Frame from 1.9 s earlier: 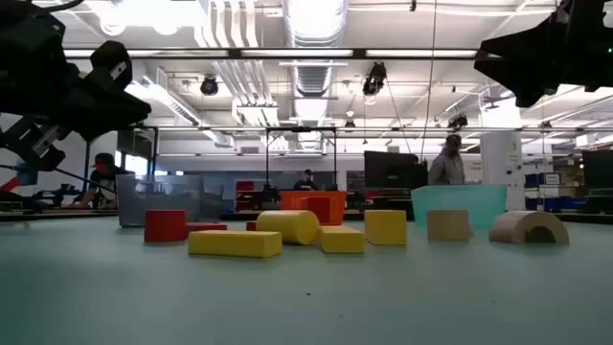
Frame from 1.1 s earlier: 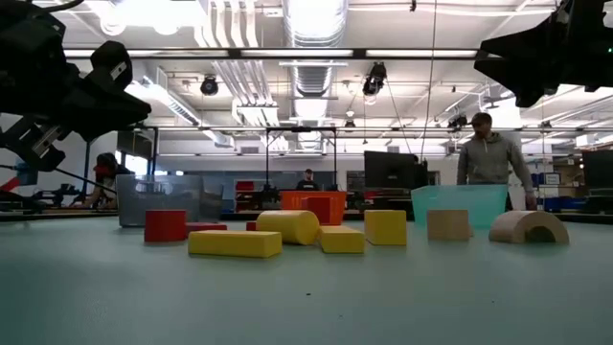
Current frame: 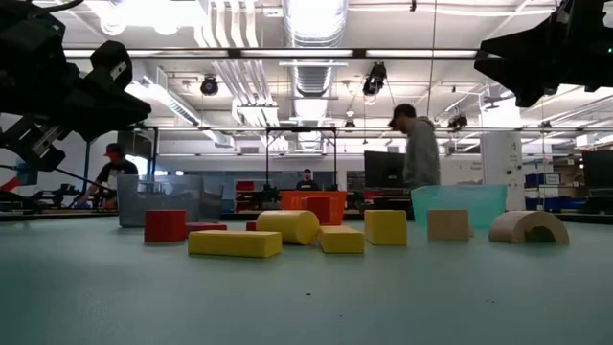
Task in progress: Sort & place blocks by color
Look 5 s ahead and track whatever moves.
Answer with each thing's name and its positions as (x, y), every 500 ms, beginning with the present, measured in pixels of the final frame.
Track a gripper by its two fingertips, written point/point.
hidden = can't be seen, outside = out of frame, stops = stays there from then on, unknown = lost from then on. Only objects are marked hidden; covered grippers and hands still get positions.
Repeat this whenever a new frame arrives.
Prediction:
robot's left gripper: (146, 126)/(144, 128) (145, 126)/(143, 128) (155, 85)/(154, 87) (146, 1)/(146, 2) outside outside outside (207, 35)/(207, 32) (208, 31)/(209, 28) (209, 35)/(210, 32) (203, 12)/(203, 9)
robot's right gripper: (473, 67)/(468, 80) (474, 47)/(469, 72) (472, 52)/(470, 78) (472, 33)/(470, 60) (439, 18)/(446, 40) (451, 52)/(468, 66) (432, 36)/(449, 51) (419, 52)/(437, 66) (407, 90)/(426, 98) (382, 118)/(409, 132) (314, 107)/(343, 123)

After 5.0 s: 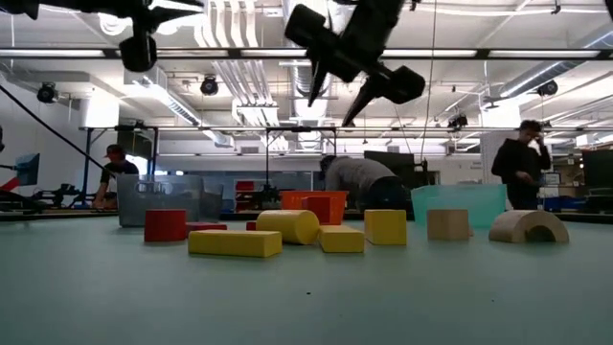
red cube block: (316, 210) (316, 210) (316, 210) (318, 203) (320, 193) (323, 182) (362, 157) (402, 138) (418, 162) (433, 186) (445, 205)
robot's left gripper: (203, 7)/(203, 4) outside outside outside outside outside outside outside outside outside outside
robot's right gripper: (314, 110)/(342, 125) (294, 151)/(324, 158) (302, 194)/(332, 196) (304, 205)/(326, 206) (311, 208)/(315, 208) (314, 189)/(316, 189) (345, 129)/(346, 130) (405, 142)/(406, 143) (434, 174)/(435, 174) (438, 204)/(439, 204) (442, 210)/(447, 210)

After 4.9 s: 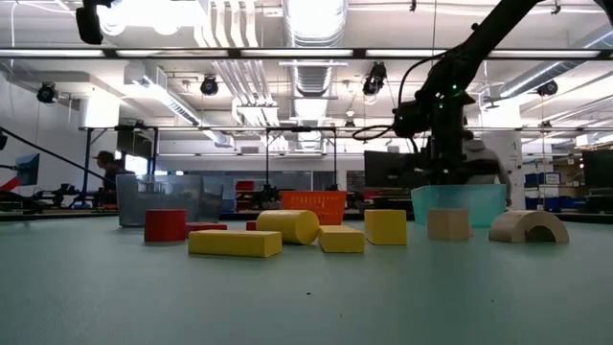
robot's left gripper: outside outside (180, 5)/(180, 3) (199, 5)/(200, 2) outside outside (198, 102)/(201, 100) (254, 83)/(258, 80) (311, 112)/(314, 110) (321, 148)/(324, 146) (324, 148)/(330, 145)
robot's right gripper: (443, 210)/(446, 210) (426, 192)/(437, 193) (403, 128)/(413, 132) (406, 66)/(414, 74) (431, 38)/(434, 47) (410, 15)/(409, 23) (417, 39)/(416, 44) (448, 34)/(447, 38) (452, 36)/(450, 41) (460, 42)/(458, 46) (459, 42)/(458, 46)

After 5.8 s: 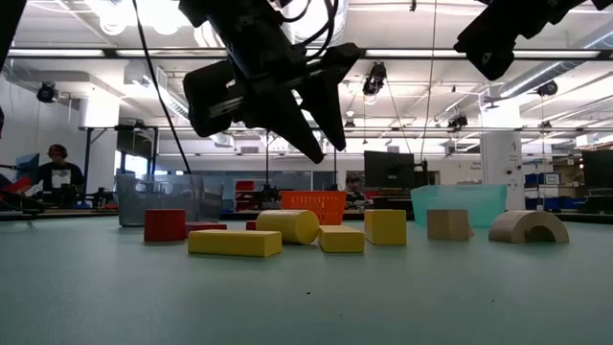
yellow cylinder block: (287, 227) (287, 227) (287, 227) (282, 227) (259, 227) (278, 228) (295, 228) (304, 228) (304, 228) (293, 228) (280, 183)
robot's left gripper: (318, 154)/(335, 145) (281, 184)/(301, 177) (267, 199)/(287, 192) (241, 217)/(264, 211) (194, 229)/(221, 226) (179, 230)/(206, 227) (243, 158)/(269, 151) (312, 171)/(330, 164) (284, 198)/(314, 190) (268, 229)/(302, 219) (260, 235)/(283, 229)
robot's right gripper: (459, 41)/(457, 46) (460, 43)/(458, 47) (464, 48)/(462, 52) (461, 50)/(459, 54) (461, 51)/(459, 55) (461, 51)/(459, 55) (458, 51)/(456, 55) (457, 51)/(456, 55) (454, 61)/(453, 65) (452, 69)/(451, 73) (452, 69)/(451, 73)

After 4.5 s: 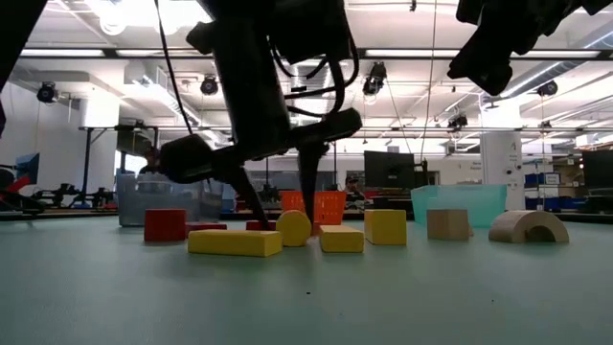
yellow cylinder block: (293, 228) (280, 183) (266, 138) (236, 131) (196, 150) (173, 175) (174, 198) (174, 202) (174, 202) (177, 206) (180, 210)
robot's left gripper: (268, 229)/(302, 219) (260, 235)/(283, 229) (267, 179)/(289, 171) (211, 111)/(227, 106) (185, 141)/(197, 138) (178, 186)/(189, 184) (176, 206)/(187, 206) (176, 206)/(187, 206) (177, 206)/(189, 206) (177, 206)/(189, 206) (175, 205)/(194, 205)
robot's right gripper: (452, 69)/(451, 73) (452, 69)/(451, 73) (452, 69)/(451, 73) (435, 73)/(435, 76) (378, 79)/(380, 82) (363, 72)/(365, 75) (368, 78)/(370, 81) stops

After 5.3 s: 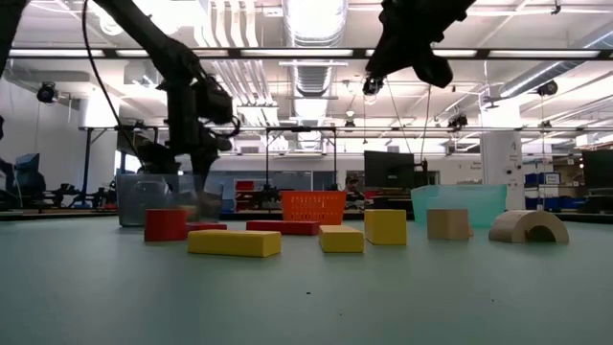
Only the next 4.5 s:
yellow cylinder block: (182, 213) (178, 214) (170, 214) (166, 214) stops
natural wood cube block: (447, 224) (447, 224) (447, 224) (447, 224) (447, 224) (447, 224) (447, 224) (447, 224) (446, 223) (382, 143)
robot's left gripper: (176, 190)/(197, 187) (193, 117)/(213, 105) (221, 39)/(235, 9) outside outside outside outside outside outside outside
robot's right gripper: (368, 72)/(370, 75) (372, 55)/(374, 60) (396, 35)/(398, 40) (437, 49)/(439, 54) (469, 73)/(466, 76) (470, 131)/(450, 137) (465, 198)/(440, 197) (458, 222)/(434, 221) (450, 221)/(437, 220) (379, 136)/(374, 140)

